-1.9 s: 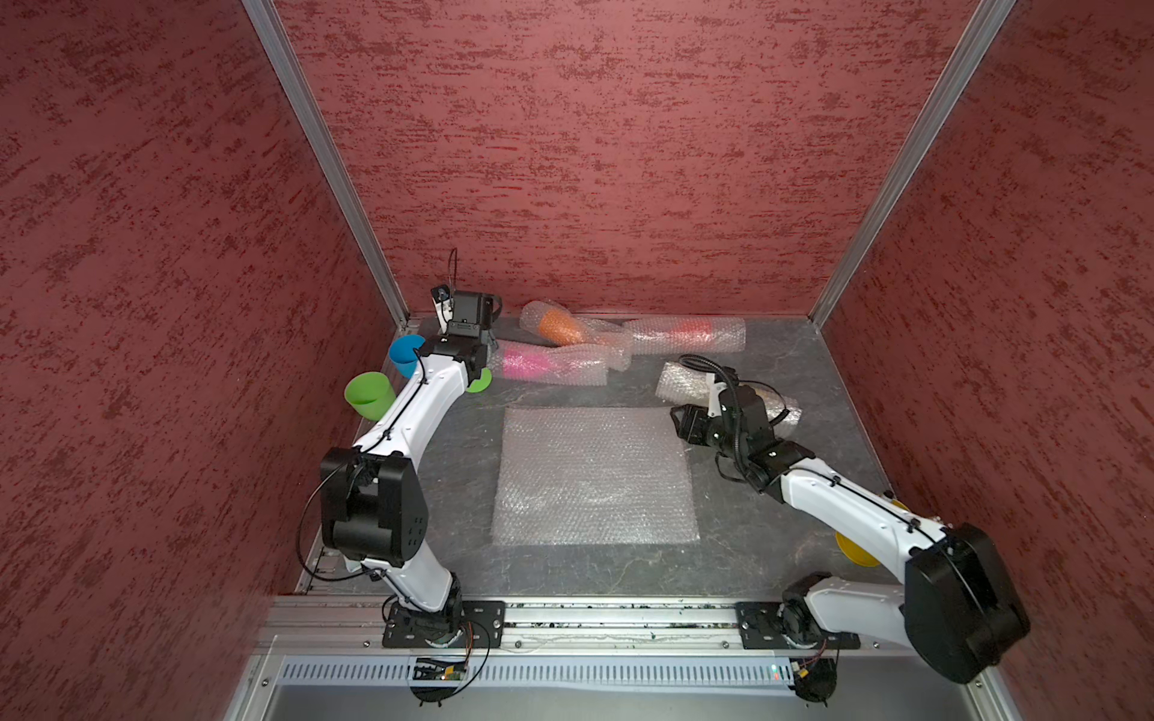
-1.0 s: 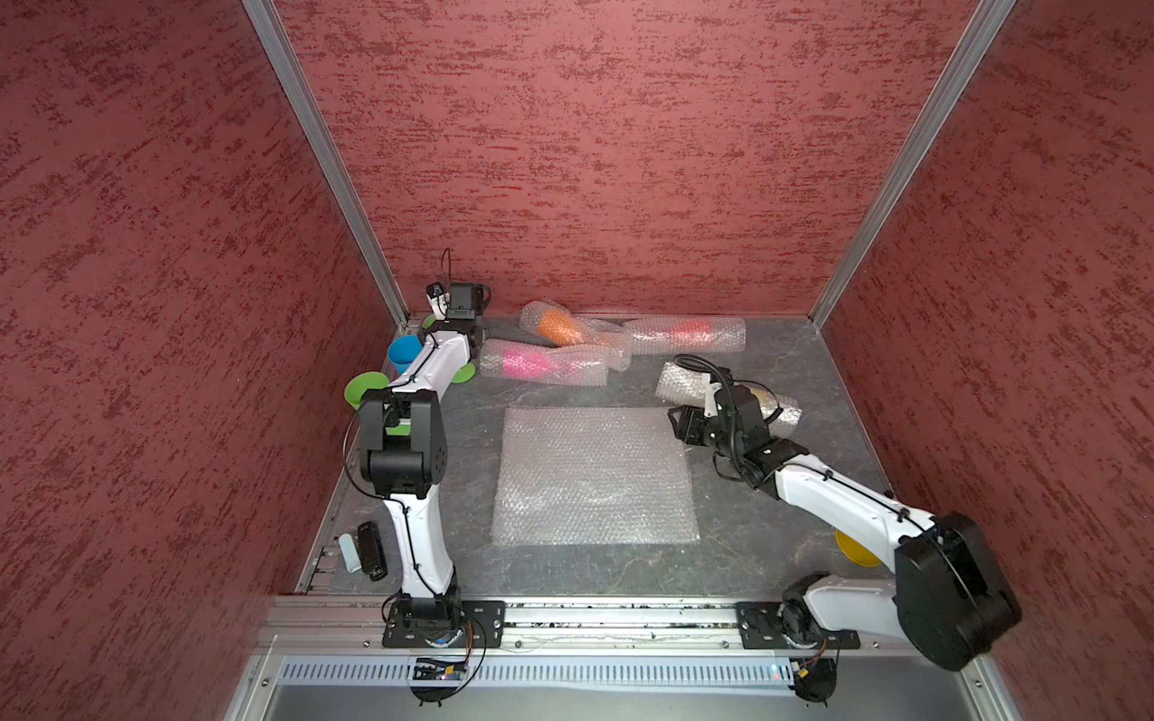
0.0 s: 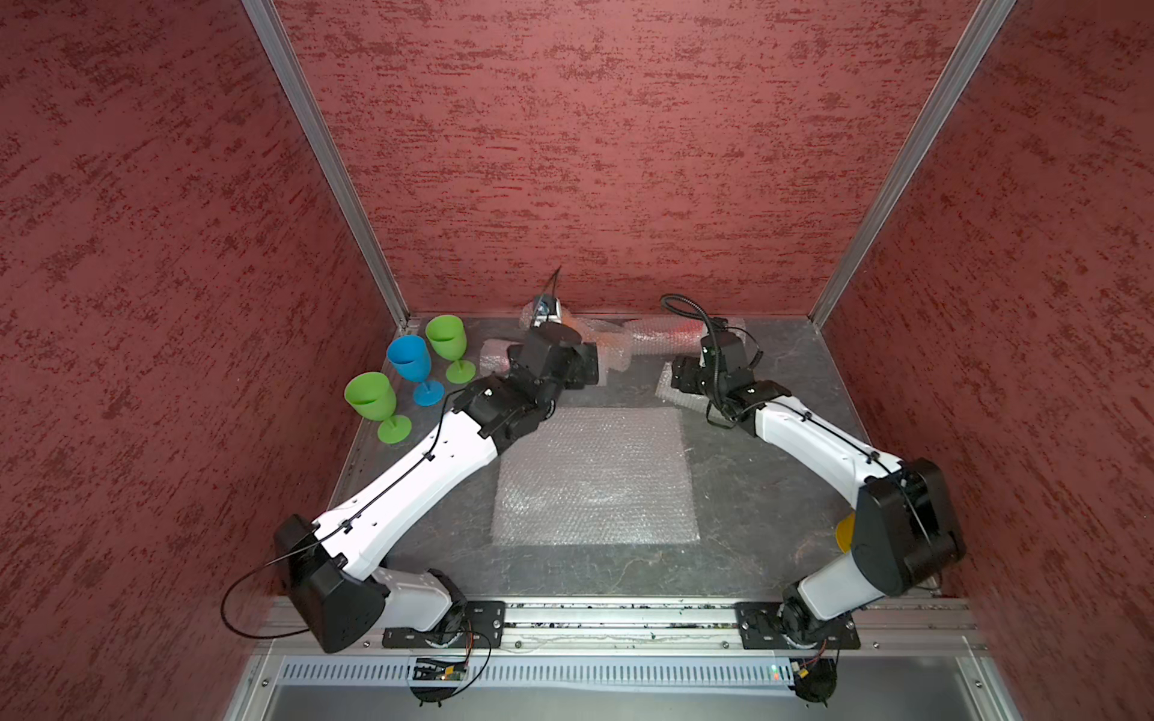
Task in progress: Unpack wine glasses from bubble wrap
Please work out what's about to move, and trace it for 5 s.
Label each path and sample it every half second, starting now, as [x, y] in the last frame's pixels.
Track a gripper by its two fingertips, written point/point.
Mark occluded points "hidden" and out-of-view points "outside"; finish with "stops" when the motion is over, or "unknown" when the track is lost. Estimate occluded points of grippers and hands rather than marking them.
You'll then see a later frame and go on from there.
yellow wine glass: [728, 398] [728, 398] [728, 398] [730, 397] [730, 393] [699, 401] [655, 427] [620, 465] [607, 469] stops
clear bubble wrap sheet: [728, 398] [728, 398] [728, 398] [731, 397] [732, 393] [701, 400] [657, 423] [620, 461] [608, 467] stops
robot's left gripper: [536, 347]/[587, 346] [547, 392]/[596, 401] [546, 386]/[597, 394] [546, 384]/[597, 393] [541, 382]/[592, 390] [532, 381]/[583, 388] [496, 405]/[547, 406] [497, 417]/[547, 419] [500, 418]/[549, 420] [520, 431]/[566, 424] [528, 442]/[572, 433]
robot's right gripper: [675, 364]/[709, 369] [700, 378]/[743, 372] [731, 350]/[750, 390] [748, 376]/[746, 416] [751, 381]/[749, 412] [762, 340]/[770, 372] [629, 412]/[653, 426] [595, 440]/[628, 456] [612, 415]/[646, 425] [592, 450]/[622, 451] [613, 468]/[628, 468]

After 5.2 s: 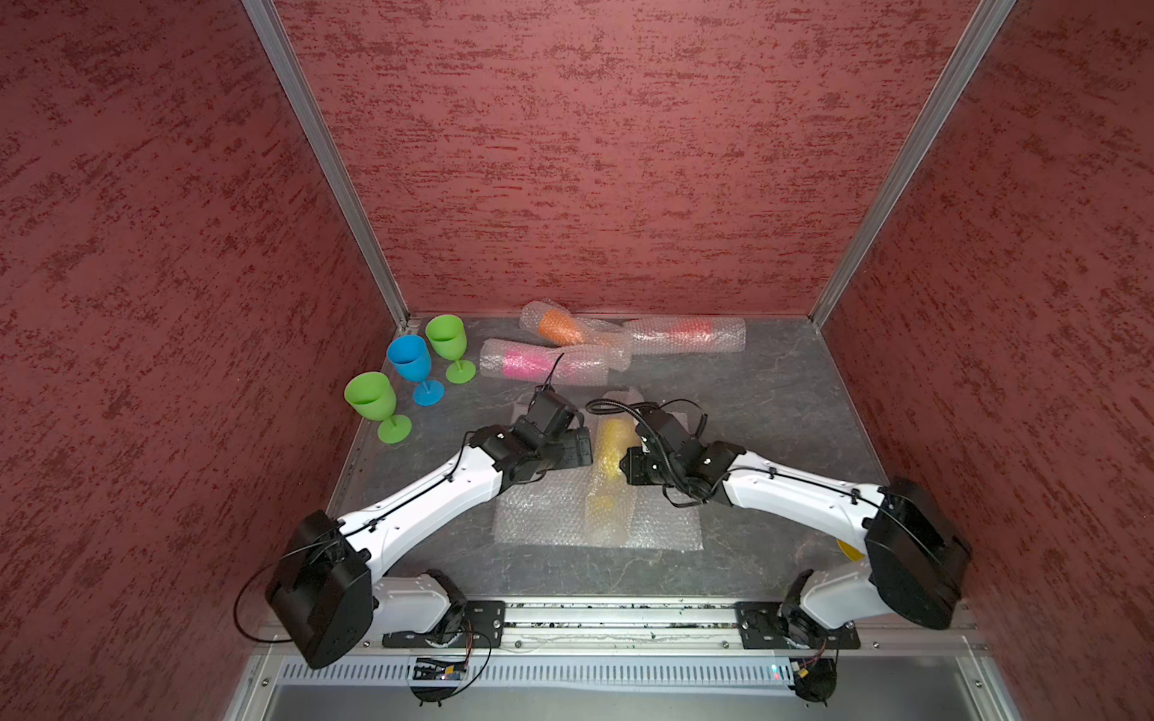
robot's left gripper: [547, 451]/[589, 446] [586, 463]/[618, 461] [602, 471]/[611, 470] [608, 465]/[609, 465] [610, 462]/[611, 462] [609, 452]/[610, 452] [608, 452]/[609, 452] [604, 456]/[605, 456] [589, 456]/[590, 456] [596, 460]/[597, 460] [577, 474]/[601, 476]
robot's right gripper: [620, 466]/[629, 466] [623, 464]/[628, 464] [624, 461]/[632, 461] [618, 454]/[644, 450] [616, 456]/[634, 453] [634, 441]/[636, 441] [652, 445]/[653, 445] [657, 452]/[659, 452] [672, 458]/[673, 458] [675, 472]/[680, 473] [672, 469]/[688, 472]

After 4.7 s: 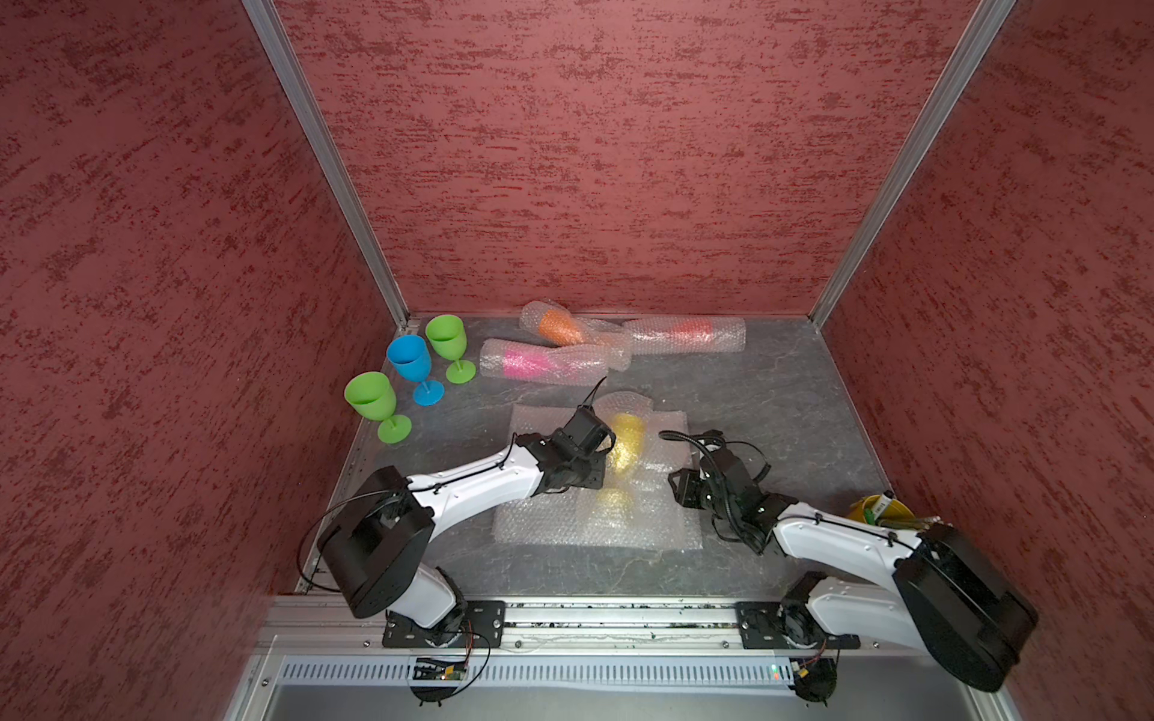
yellow wine glass: [622, 460] [622, 460] [618, 458] [616, 457] [614, 456] [599, 456] [599, 456] [598, 456] [595, 456] stops
clear bubble wrap sheet: [633, 469] [633, 470] [629, 467] [627, 470] [625, 473] [600, 476] stops
robot's left gripper: [586, 469]/[598, 470] [579, 474]/[599, 475] [579, 465]/[597, 466] [592, 448]/[612, 449] [628, 463]/[646, 464] [550, 466]/[571, 461] [496, 453]/[520, 441] [509, 471]/[533, 460] [527, 436]/[555, 434] stops
robot's right gripper: [669, 477]/[687, 480] [674, 473]/[683, 475] [673, 461]/[678, 462] [682, 447]/[683, 447] [671, 467]/[671, 467] [675, 474]/[676, 474] [676, 470]/[676, 470] [620, 428]/[643, 430] [595, 425]/[621, 429] [580, 426]/[606, 433] [575, 427]/[611, 427]

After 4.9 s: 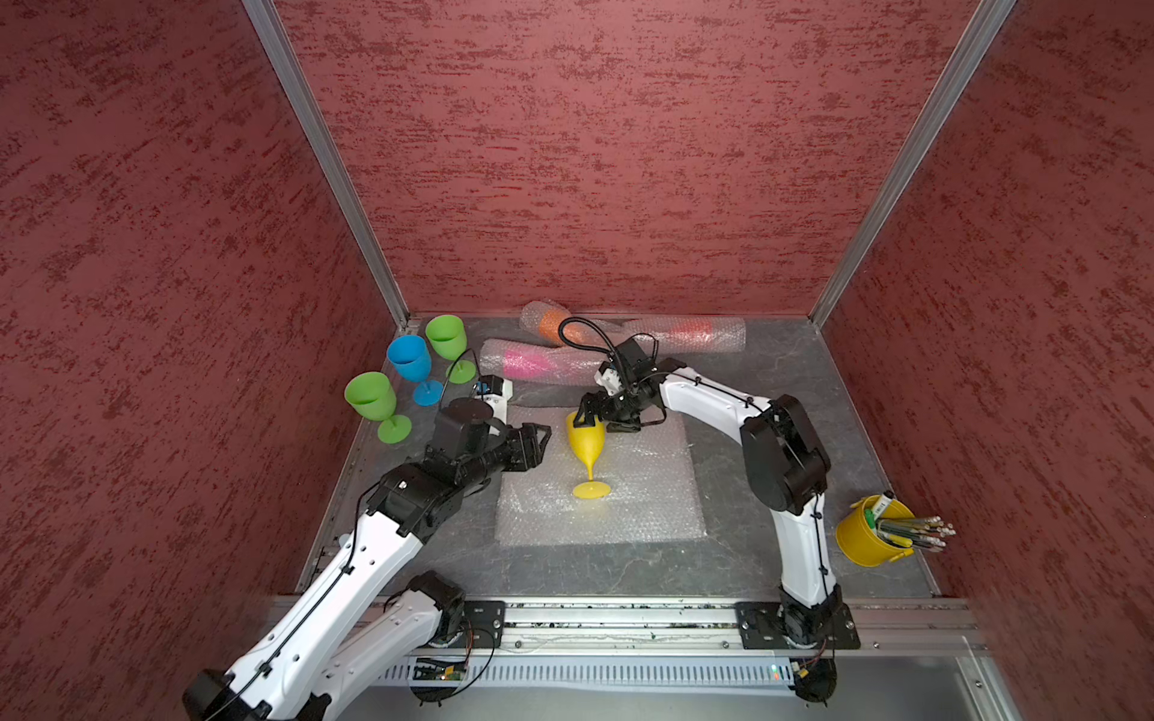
yellow wine glass: [588, 452] [592, 450] [606, 429] [633, 400] [683, 355] [686, 346] [673, 346] [651, 355] stops
robot's right gripper: [575, 425]/[607, 429] [574, 431]/[609, 427] [583, 413]/[615, 412] [624, 384]/[656, 380] [674, 348]/[708, 346] [697, 352]/[729, 352] [666, 331]/[696, 329] [643, 343]/[672, 340] [637, 350]/[675, 344] [653, 310]/[693, 308] [710, 261]/[746, 278]

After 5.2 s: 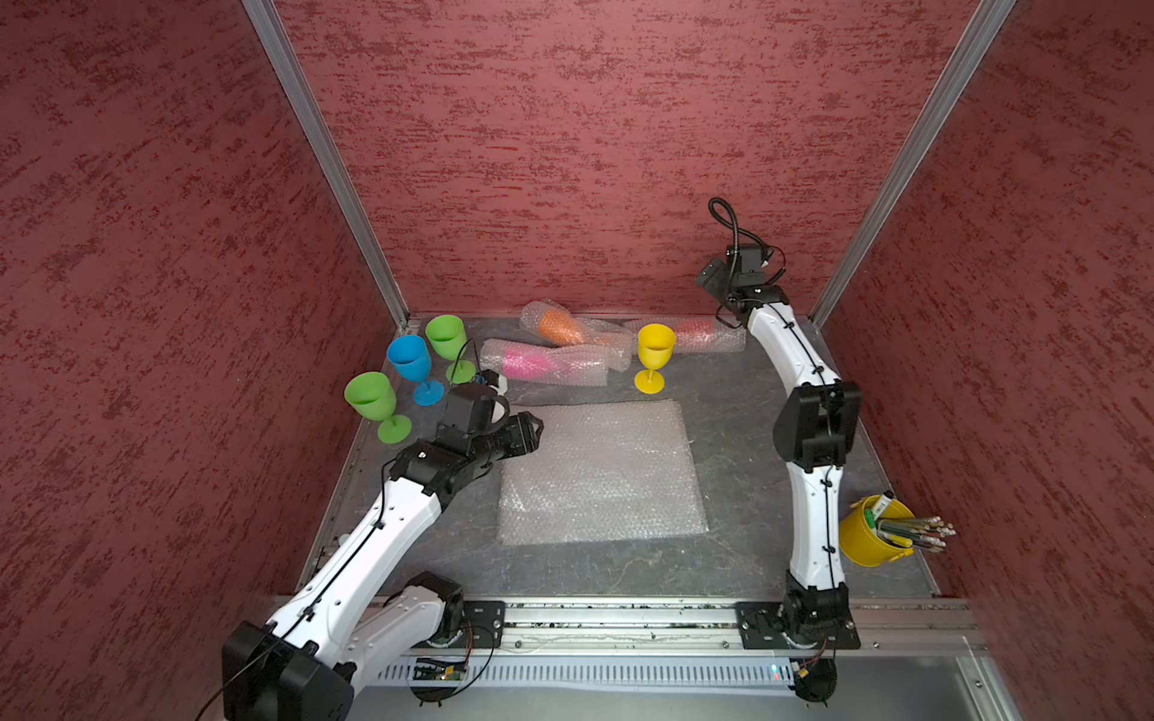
bubble-wrapped red glass: [685, 335] [685, 335] [685, 335] [684, 334] [683, 333] [686, 299] [672, 265] [632, 321] [596, 433] [573, 478] [583, 469]
robot's right gripper: [709, 270]/[738, 295] [703, 315]/[720, 347] [701, 308]/[710, 343] [697, 320]/[699, 354] [697, 319]/[696, 350] [704, 289]/[699, 321] [708, 200]/[704, 233] [615, 330]/[625, 336] [572, 448]/[589, 447] [558, 451]/[576, 457] [569, 446]/[597, 451]

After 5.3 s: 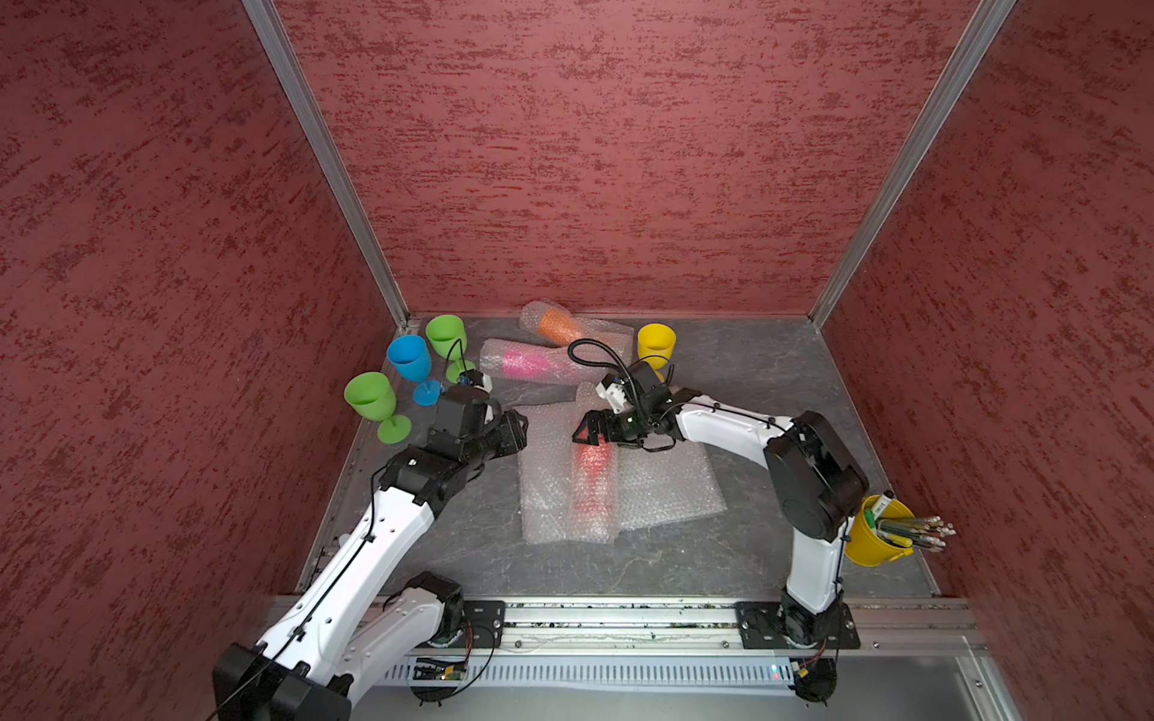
bubble-wrapped red glass: [595, 463] [615, 454] [604, 454] [593, 455] [582, 456] [582, 456] [579, 456] [573, 451] [582, 444] [610, 438] [617, 433]
robot's left gripper: [501, 428]/[527, 421] [501, 428]/[527, 421] [503, 429]/[529, 422] [505, 430]/[531, 424] [507, 432]/[533, 425] [548, 445]/[587, 444] [560, 450]/[604, 452] [561, 452]/[589, 446] [568, 444]/[590, 432] [599, 448]/[614, 434] [605, 444]/[621, 424]
robot's right gripper: [574, 438]/[606, 441] [594, 429]/[631, 430] [598, 425]/[636, 424] [589, 436]/[620, 435] [604, 431]/[617, 429] [618, 441]/[643, 442] [656, 422]/[680, 430] [659, 423]/[683, 431] [651, 427]/[673, 434] [624, 438]/[645, 446] [620, 440]/[630, 447]

